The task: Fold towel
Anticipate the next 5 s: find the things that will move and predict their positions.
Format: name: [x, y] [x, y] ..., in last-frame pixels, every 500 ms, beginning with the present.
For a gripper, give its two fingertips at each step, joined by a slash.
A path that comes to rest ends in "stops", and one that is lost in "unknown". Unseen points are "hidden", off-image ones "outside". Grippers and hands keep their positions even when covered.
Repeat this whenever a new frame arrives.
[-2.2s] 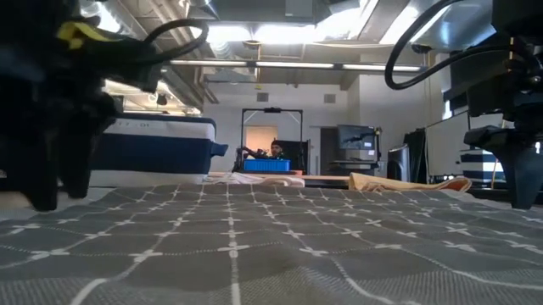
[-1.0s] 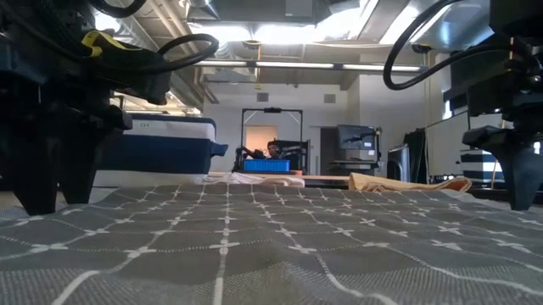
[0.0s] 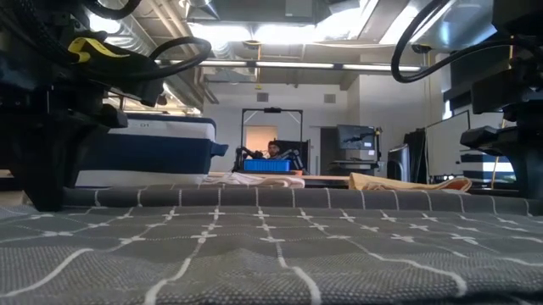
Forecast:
gray checkered towel: [271, 230] [271, 225] [271, 202] [270, 154] [279, 122] [287, 106] [286, 123] [279, 165] [271, 208] stops
robot's left gripper: [47, 222]/[40, 224] [60, 219]/[58, 220] [67, 120]/[67, 120] [87, 79]/[87, 79] [94, 18]/[94, 18] outside [148, 25]/[148, 25] outside outside [43, 8]/outside [90, 124]/[82, 129]
robot's right gripper: outside outside [498, 147]/[497, 147] [451, 80]/[451, 80] [476, 61]/[476, 61] outside [439, 47]/[439, 47] outside outside outside/[528, 120] [428, 154]/[412, 153]

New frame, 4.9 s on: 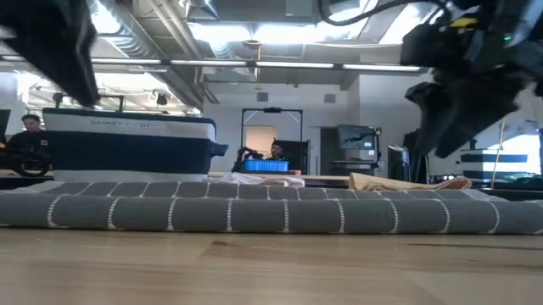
gray checkered towel: [271, 208] [271, 208] [271, 208] [271, 208] [271, 208] [271, 207] [271, 204] [258, 196] [237, 186] [228, 188] [226, 190]
robot's left gripper: [97, 99]/[92, 103] [100, 172]/[86, 176] [76, 193]/[53, 191] [80, 189]/[60, 183] [82, 190]/[64, 186] [82, 190]/[65, 186] [54, 190]/[52, 189] [100, 161]/[100, 161] [101, 176]/[101, 176] [110, 178]/[110, 180] [121, 153]/[121, 159]
robot's right gripper: [442, 155]/[423, 154] [401, 143]/[390, 143] [414, 151]/[402, 150] [436, 162]/[418, 161] [468, 193]/[446, 195] [464, 199]/[456, 200] [451, 184]/[451, 185] [397, 163]/[397, 163] [380, 156]/[380, 156] [380, 180]/[380, 176] [394, 190]/[389, 179]

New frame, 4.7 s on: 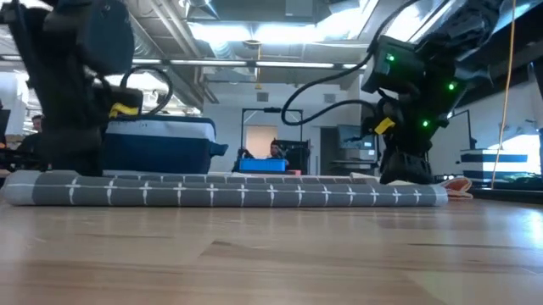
gray checkered towel: [226, 190] [226, 190] [243, 195] [252, 197] [252, 197] [256, 198] [265, 198] [264, 197] [252, 191] [232, 186] [222, 183]
robot's left gripper: [101, 178]/[100, 184] [131, 162]/[130, 165] [69, 200]/[64, 204] [180, 87]/[178, 78] [274, 156]/[276, 158] [328, 175]/[333, 178] [350, 209]/[355, 215] [349, 212]/[353, 218] [348, 213]/[353, 218] [308, 150]/[308, 150] [271, 203]/[269, 206]
robot's right gripper: [381, 182]/[381, 173] [386, 196]/[380, 188] [410, 213]/[406, 215] [419, 124]/[414, 137] [453, 177]/[461, 192] [446, 190]/[461, 207] [426, 197]/[443, 216] [418, 189]/[427, 203] [378, 135]/[379, 139] [372, 135]/[373, 137] [355, 135]/[355, 136]

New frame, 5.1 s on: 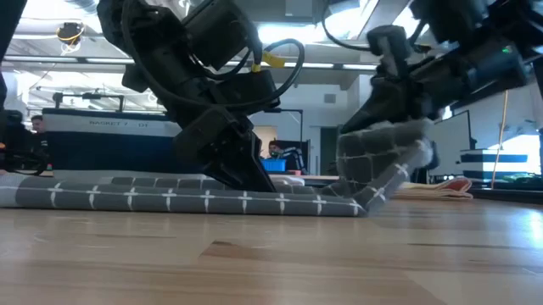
gray checkered towel: [221, 183] [199, 176] [206, 176] [216, 174] [222, 175] [226, 176] [222, 178] [218, 180] [212, 184] [202, 188] [201, 188]
robot's left gripper: [274, 201]/[272, 205] [270, 175]/[268, 177] [182, 210]/[176, 212] [221, 200]/[216, 202] [117, 206]/[106, 210] [150, 212]/[143, 214] [150, 212]/[143, 214] [149, 212]/[142, 215] [149, 209]/[141, 211] [83, 160]/[72, 151] [164, 107]/[161, 95]
robot's right gripper: [343, 134]/[343, 136] [280, 115]/[282, 118] [283, 121]/[285, 124] [239, 106]/[240, 108] [240, 111]/[242, 114] [192, 118]/[194, 121] [190, 121]/[191, 124] [187, 144]/[189, 146] [177, 134]/[180, 138] [168, 119]/[184, 145] [188, 101]/[196, 125]

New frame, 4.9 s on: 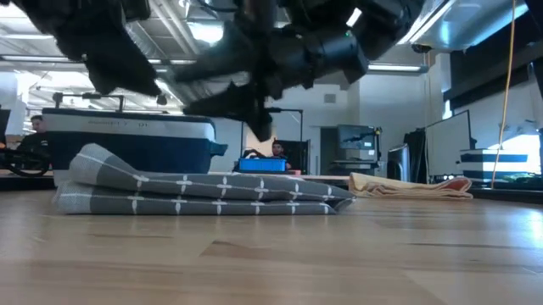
gray checkered towel: [200, 188] [205, 190] [230, 191] [250, 191] [247, 191] [233, 191] [220, 191] [223, 183] [249, 162] [259, 144] [253, 152]
robot's left gripper: [157, 90]/[154, 76] [144, 204]/[142, 206] [186, 116]/[183, 105] [207, 150]/[212, 149] [203, 164]/[206, 164] [202, 164]/[204, 165] [203, 163]/[206, 164] [201, 162]/[205, 161] [189, 92]/[191, 85] [180, 84]/[183, 76] [178, 87]/[182, 80]
robot's right gripper: [171, 77]/[180, 108] [219, 194]/[224, 194] [341, 174]/[326, 174] [341, 145]/[340, 149] [311, 176]/[318, 190] [302, 190]/[306, 207] [296, 192]/[299, 208] [292, 197]/[292, 198] [279, 129]/[279, 129] [278, 100]/[278, 99] [264, 127]/[264, 127]

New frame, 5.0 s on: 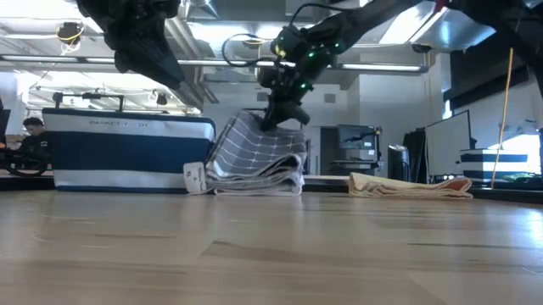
gray checkered towel: [253, 152] [253, 162] [253, 169] stops
peach towel: [410, 187] [410, 187] [410, 187] [410, 187] [409, 188] [404, 189] [412, 195] [420, 201] stops
robot's left gripper: [178, 87]/[182, 80] [179, 86]/[182, 79] [179, 86]/[182, 79] [177, 86]/[179, 79] [176, 85]/[178, 78] [177, 84]/[180, 77] [177, 84]/[180, 77] [177, 84]/[180, 77] [176, 97]/[178, 91] [177, 106]/[179, 102] [177, 106]/[179, 102]
robot's right gripper: [264, 127]/[264, 127] [261, 147]/[261, 146] [271, 136]/[269, 127] [362, 135]/[361, 138] [372, 184]/[376, 181] [385, 207]/[386, 204] [381, 207]/[377, 208] [350, 133]/[338, 141] [366, 147]/[354, 153] [354, 184]/[340, 191] [353, 194]/[342, 202]

